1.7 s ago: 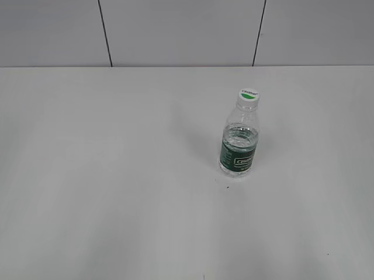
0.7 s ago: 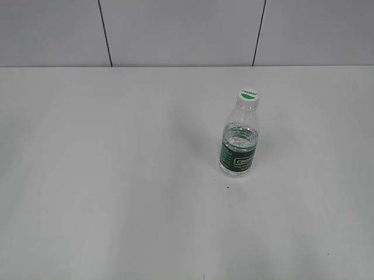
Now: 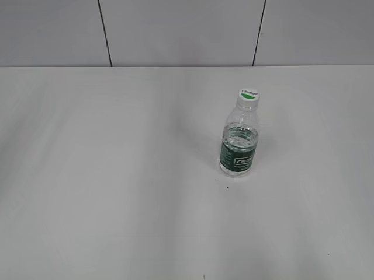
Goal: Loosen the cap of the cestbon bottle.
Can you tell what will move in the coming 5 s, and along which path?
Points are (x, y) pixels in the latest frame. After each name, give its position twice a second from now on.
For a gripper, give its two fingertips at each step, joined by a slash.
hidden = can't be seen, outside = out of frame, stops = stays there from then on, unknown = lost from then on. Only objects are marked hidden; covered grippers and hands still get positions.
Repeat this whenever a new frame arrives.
robot's left gripper: outside (71, 40)/(99, 53) (130, 82)/(151, 95) (155, 127)/(170, 142) (175, 127)/(188, 144) (206, 125)/(220, 145) (212, 137)/(227, 156) (222, 135)/(236, 154) (231, 139)/(245, 157) (236, 137)/(251, 155) (245, 140)/(260, 158)

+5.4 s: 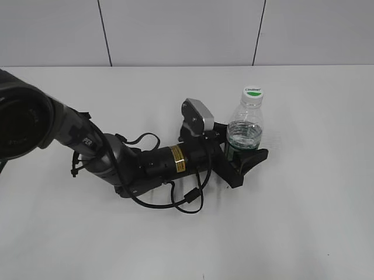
clear water bottle with green label: (244, 136) (244, 136) (244, 135) (234, 132) (214, 127) (193, 122) (193, 130) (198, 134) (200, 136) stops
white and green bottle cap: (253, 94) (252, 93) (251, 92) (241, 88) (220, 81) (199, 74) (198, 84) (201, 90) (202, 93) (203, 97) (203, 97)
robot's left gripper: (249, 134)/(264, 150) (248, 136)/(263, 151) (251, 136)/(263, 148) (255, 133)/(265, 148) (212, 123)/(219, 139) (205, 126)/(213, 141) (202, 136)/(211, 149) (210, 140)/(220, 152) stops

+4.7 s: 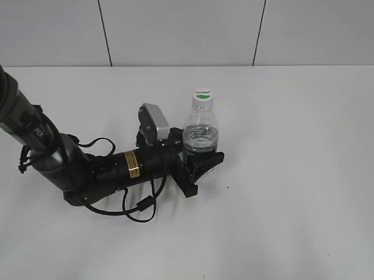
robot's right gripper: outside outside outside outside (331, 14)/(367, 8) (234, 40)/(268, 32) (197, 82)/(228, 74) (187, 91)/(217, 83) (186, 91)/(217, 82) (183, 97)/(215, 89) (187, 102)/(215, 94)

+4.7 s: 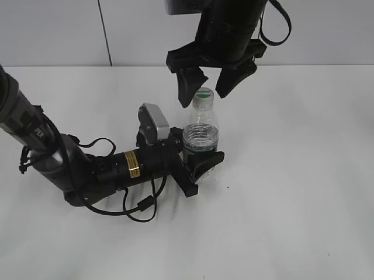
white and green bottle cap: (203, 96) (203, 96) (203, 96) (203, 96) (203, 96) (203, 95) (204, 76) (234, 66) (271, 59) (307, 55) (325, 116)
robot's right gripper: (185, 102)/(216, 93) (193, 100)/(213, 94) (196, 100)/(210, 94) (198, 103)/(205, 92) (204, 104)/(198, 90) (208, 102)/(195, 90) (211, 82)/(198, 68) (190, 64)/(197, 52) (234, 49)/(250, 43) (297, 58)/(313, 54) (308, 122)/(323, 118)

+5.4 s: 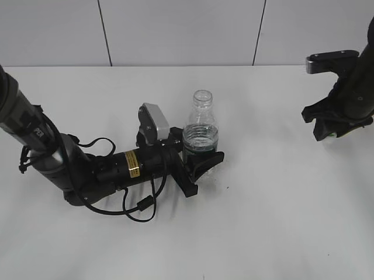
white and green bottle cap: (329, 134) (317, 154) stops
robot's left gripper: (211, 140)/(221, 155) (211, 140)/(221, 155) (211, 140)/(221, 155) (210, 141)/(221, 157) (209, 134)/(222, 151) (212, 100)/(226, 117) (209, 37)/(227, 53) (120, 0)/(150, 8) (21, 48)/(55, 50) (4, 76)/(36, 76) outside/(21, 77)
robot's right gripper: (318, 137)/(333, 134) (309, 156)/(323, 152) (305, 158)/(324, 153) (304, 155)/(330, 149) (305, 158)/(332, 151) (307, 147)/(335, 141) (313, 130)/(342, 124) (328, 115)/(359, 108) (332, 124)/(364, 118) (336, 124)/(368, 119) (351, 123)/outside

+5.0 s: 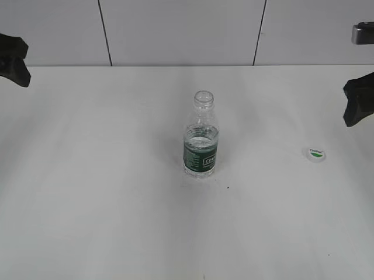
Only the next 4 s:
robot's left gripper: outside/(21, 77) outside/(3, 75) outside outside stops
robot's right gripper: (351, 123)/outside outside outside outside outside stops

